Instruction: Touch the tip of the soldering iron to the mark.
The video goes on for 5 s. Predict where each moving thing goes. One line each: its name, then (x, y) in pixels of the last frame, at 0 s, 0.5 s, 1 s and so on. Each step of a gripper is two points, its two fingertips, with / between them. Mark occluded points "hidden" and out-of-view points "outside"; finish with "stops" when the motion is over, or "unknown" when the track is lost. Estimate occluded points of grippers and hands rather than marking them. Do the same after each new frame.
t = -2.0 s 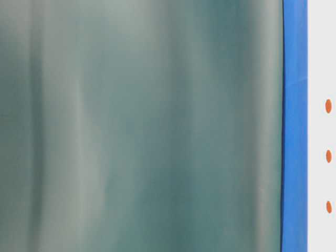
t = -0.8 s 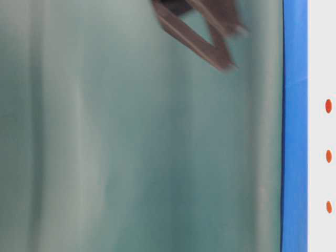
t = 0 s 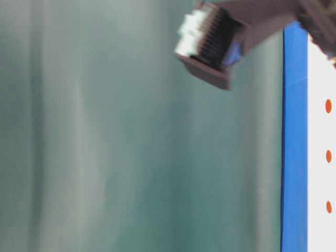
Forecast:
red-handled soldering iron: hidden hidden hidden hidden (259, 120) (247, 118) (235, 116) (239, 106) (245, 93) (244, 95) (254, 100)
black robot gripper: outside outside outside outside (282, 96)/(273, 104) (264, 101)/(258, 107) (247, 106)/(242, 110) (248, 95)/(244, 98) (254, 80)/(251, 84) (253, 82)/(249, 85) (264, 87)/(260, 91)

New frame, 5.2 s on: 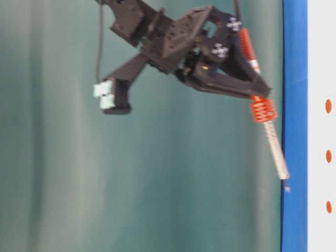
red-handled soldering iron: (261, 103) (294, 116) (302, 119) (302, 119) (302, 119) (302, 119) (278, 113) (239, 105) (238, 90) (237, 57) (237, 50)
black robot gripper: (271, 90)/(267, 93) (305, 103)/(301, 107) (313, 106)/(309, 110) (313, 106)/(309, 110) (313, 106)/(309, 110) (314, 106)/(309, 109) (290, 102)/(286, 105) (251, 96)/(248, 99) (249, 80)/(246, 84) (248, 45)/(245, 49) (248, 38)/(245, 43)

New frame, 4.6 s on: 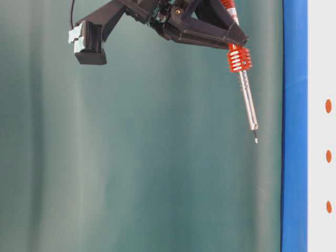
red-handled soldering iron: (237, 50) (237, 50) (236, 51) (249, 53) (277, 59) (304, 65) (305, 66) (306, 67) (306, 67) (298, 67) (247, 67)
black robot gripper: (248, 38)/(245, 43) (248, 38)/(245, 43) (248, 39)/(244, 43) (260, 40)/(256, 45) (288, 47)/(284, 51) (316, 52)/(312, 56) (317, 53)/(313, 57) (318, 53)/(314, 58) (318, 53)/(314, 57) (310, 53)/(306, 58) (259, 56)/(255, 60)

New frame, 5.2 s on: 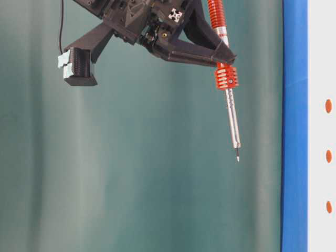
red-handled soldering iron: (225, 67) (225, 59) (227, 25) (228, 11) (228, 11) (238, 11) (279, 12) (299, 14) (306, 15) stops
black robot gripper: (236, 56)/(233, 61) (236, 49)/(232, 54) (238, 14)/(234, 18) (238, 0)/(235, 3) (238, 0)/(235, 3) (247, 0)/(244, 3) (288, 0)/(284, 3) (310, 1)/(306, 5) (317, 2)/(313, 6) stops

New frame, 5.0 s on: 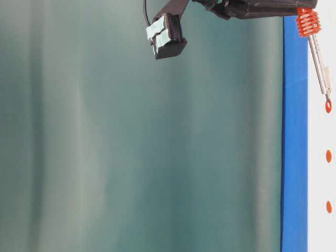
red-handled soldering iron: (306, 15) (285, 15) (234, 16) (233, 14) (261, 6) (288, 29) (303, 103) (307, 144) hidden hidden hidden
black robot gripper: (317, 2)/(313, 6) (295, 2)/(291, 6) (246, 4)/(242, 7) (245, 1)/(241, 5) outside outside (331, 77)/(324, 82) (335, 129)/(328, 135) outside outside outside

